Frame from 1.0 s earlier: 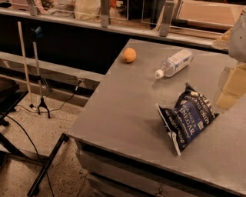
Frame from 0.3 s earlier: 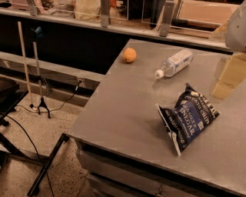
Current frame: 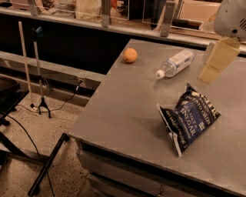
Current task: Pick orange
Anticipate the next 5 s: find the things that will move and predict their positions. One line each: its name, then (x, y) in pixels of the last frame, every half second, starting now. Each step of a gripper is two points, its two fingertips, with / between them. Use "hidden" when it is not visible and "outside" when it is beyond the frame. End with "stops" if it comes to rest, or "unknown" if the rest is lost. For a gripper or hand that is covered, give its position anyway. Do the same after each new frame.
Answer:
robot gripper with yellow fingers: (201, 85)/(200, 73) (180, 67)/(180, 56) (166, 58)/(168, 47) (160, 59)/(162, 48) (157, 59)/(160, 48) (151, 59)/(155, 49) (142, 58)/(146, 48) (135, 58)/(139, 48) (126, 61)/(131, 51) (120, 63)/(125, 53) (116, 65)/(121, 55)

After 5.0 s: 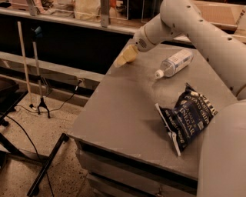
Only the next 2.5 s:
orange: (130, 55) (130, 55) (130, 55) (127, 57) (125, 57) (124, 46)
robot gripper with yellow fingers: (116, 65)/(121, 55) (115, 66)/(121, 55) (115, 65)/(121, 55) (118, 62)/(122, 54) (117, 60)/(121, 53) (116, 50)/(120, 43)

